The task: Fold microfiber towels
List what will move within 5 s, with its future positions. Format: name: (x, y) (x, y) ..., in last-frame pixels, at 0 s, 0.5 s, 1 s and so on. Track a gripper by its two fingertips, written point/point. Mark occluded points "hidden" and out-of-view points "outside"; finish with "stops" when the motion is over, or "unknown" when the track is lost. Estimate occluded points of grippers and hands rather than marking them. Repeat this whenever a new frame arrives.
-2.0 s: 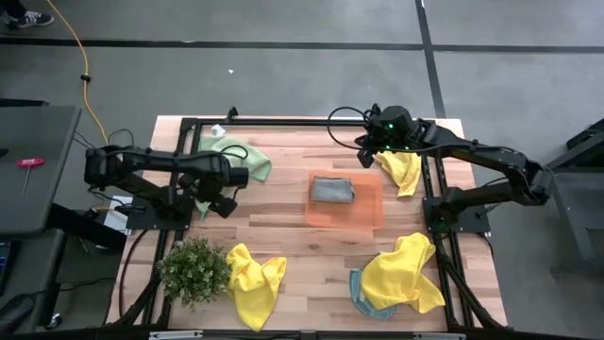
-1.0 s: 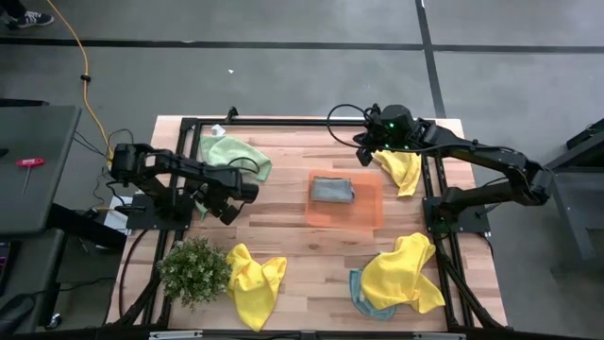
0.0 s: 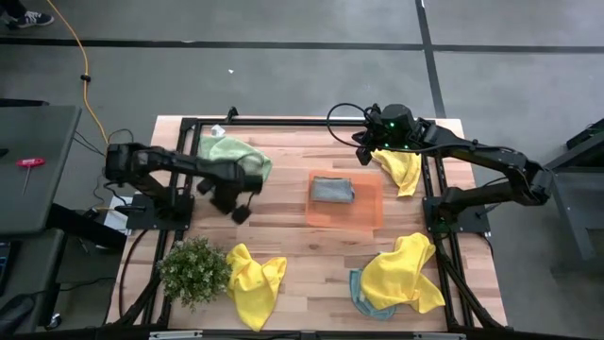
green microfiber towel: (229, 164) (257, 165) (299, 138) (293, 146) (288, 155) (286, 157) (285, 161) (290, 155) (301, 143) (312, 131) (315, 148)
robot's left gripper: (224, 210)/(224, 211) (273, 118)/(273, 118) (282, 90)/(282, 90) (280, 112)/(280, 112) (278, 127)/(278, 127) (280, 135)/(280, 135) (281, 137)/(281, 137) (281, 136)/(281, 136) (281, 106)/(281, 106) (313, 73)/(313, 73) (293, 157)/(293, 157)
robot's right gripper: (352, 137)/(353, 136) (350, 135)/(351, 134) (345, 135)/(346, 134) (335, 147)/(339, 135) (313, 152)/(312, 141) (301, 150)/(301, 139) (293, 152)/(292, 141) (288, 149)/(288, 144) (312, 99)/(312, 99) (349, 67)/(349, 67) (344, 88)/(344, 88)

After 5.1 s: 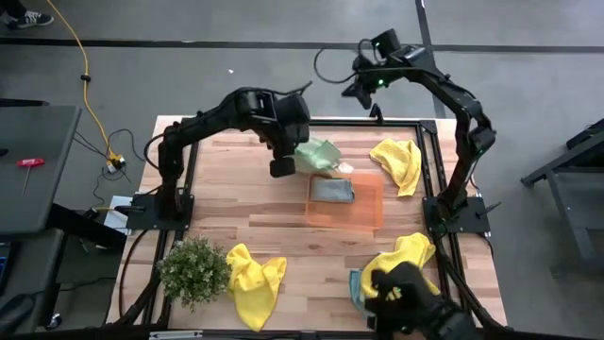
green microfiber towel: (315, 155) (316, 155) (316, 155) (315, 153) (312, 134) (310, 110) (305, 106) (300, 95) (298, 91) (302, 117) (305, 139)
robot's left gripper: (292, 157)/(292, 157) (292, 158)/(292, 158) (294, 158)/(294, 158) (294, 154)/(294, 154) (275, 104)/(275, 104) (255, 67)/(255, 67) (232, 76)/(232, 76) (225, 58)/(225, 58) (218, 43)/(218, 43) (232, 105)/(232, 105) (235, 165)/(235, 165)
robot's right gripper: (342, 98)/(342, 98) (329, 133)/(330, 128) (327, 148)/(327, 142) (324, 148)/(324, 148) (332, 108)/(332, 108) (349, 71)/(349, 71) (364, 69)/(364, 69) (363, 67)/(363, 67) (360, 78)/(360, 78) (357, 118)/(357, 118) (359, 156)/(359, 156)

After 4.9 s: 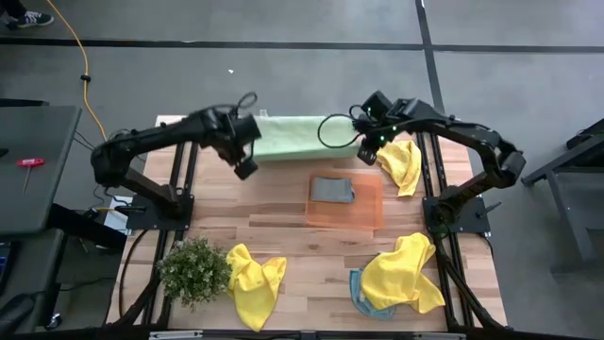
green microfiber towel: (306, 137) (302, 148) stops
robot's left gripper: (236, 159)/(236, 159) (232, 177)/(232, 177) (232, 172)/(232, 172) (239, 146)/(239, 146) (246, 142)/(246, 142) (244, 137)/(244, 137) (244, 136)/(244, 136) (243, 134)/(243, 135) (243, 134)/(243, 134) (240, 132)/(240, 132) (236, 130)/(241, 135)
robot's right gripper: (361, 150)/(361, 150) (357, 166)/(357, 166) (353, 162)/(353, 162) (360, 146)/(360, 146) (357, 142)/(357, 142) (352, 137)/(352, 137) (353, 132)/(353, 132) (352, 130)/(352, 130) (353, 130)/(353, 130) (351, 128)/(351, 128) (348, 126)/(357, 123)

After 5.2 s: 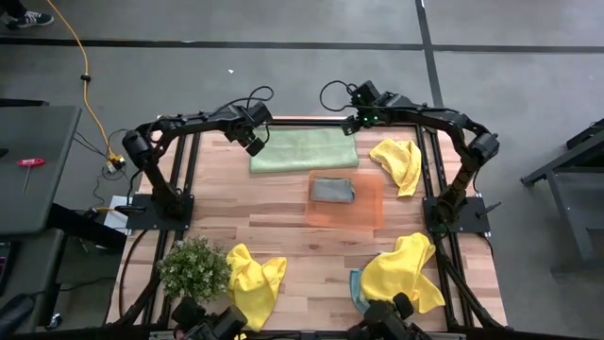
robot's left gripper: (237, 130)/(243, 136) (264, 124)/(270, 130) (278, 138)/(283, 144) (282, 146)/(286, 153) (275, 150)/(278, 159) (260, 167)/(261, 175) (252, 164)/(253, 173) (253, 166)/(254, 174) (252, 170)/(252, 174) stops
robot's right gripper: (350, 126)/(359, 121) (360, 139)/(369, 134) (357, 133)/(365, 129) (355, 134)/(363, 130) (355, 135)/(362, 131) (355, 136)/(362, 131) (355, 136)/(362, 132) (353, 139)/(359, 135) (354, 149)/(360, 143) (353, 168)/(359, 163) (348, 186)/(349, 185)

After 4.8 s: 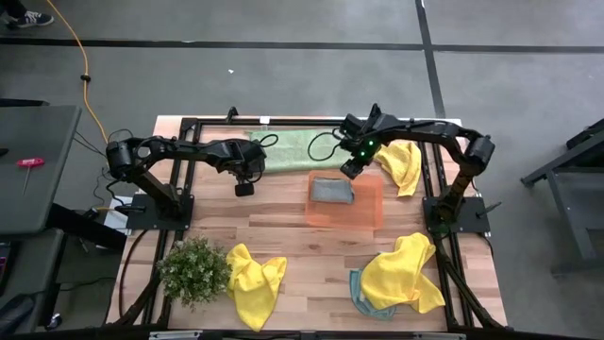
orange plastic tray: (344, 200) (339, 218) (337, 226) stops
folded gray towel: (332, 190) (327, 206) (326, 212) stops
robot's left gripper: (249, 172)/(249, 172) (249, 172)/(249, 172) (249, 172)/(249, 172) (249, 172)/(249, 172) (248, 173)/(248, 173) (246, 174)/(246, 174) (245, 168)/(246, 170) (249, 163)/(250, 171) (259, 159)/(260, 169) (258, 162)/(259, 173) (262, 164)/(261, 174)
robot's right gripper: (351, 174)/(354, 170) (345, 187)/(346, 187) (349, 171)/(350, 163) (347, 167)/(348, 156) (353, 169)/(354, 158) stops

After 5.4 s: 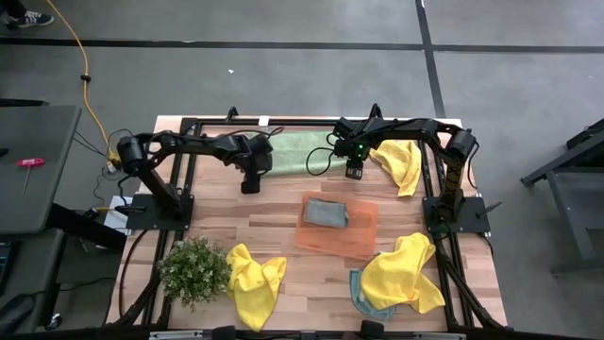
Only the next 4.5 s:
green microfiber towel: (302, 152) (302, 153) (303, 153) (303, 154) (303, 154) (304, 154) (304, 154) (304, 159) (304, 164) (304, 166)
robot's left gripper: (258, 168)/(258, 178) (256, 171)/(255, 180) (255, 172)/(255, 180) (254, 169)/(254, 180) (254, 174)/(253, 185) (255, 171)/(255, 183) (254, 174)/(253, 183) (251, 177)/(251, 181) (248, 184)/(248, 184) (248, 183)/(248, 183)
robot's right gripper: (351, 168)/(352, 162) (352, 167)/(353, 161) (354, 168)/(355, 162) (358, 173)/(359, 163) (350, 170)/(350, 159) (350, 171)/(349, 159) (356, 180)/(355, 168) (355, 177)/(355, 169) (356, 182)/(356, 182) (356, 183)/(356, 183)

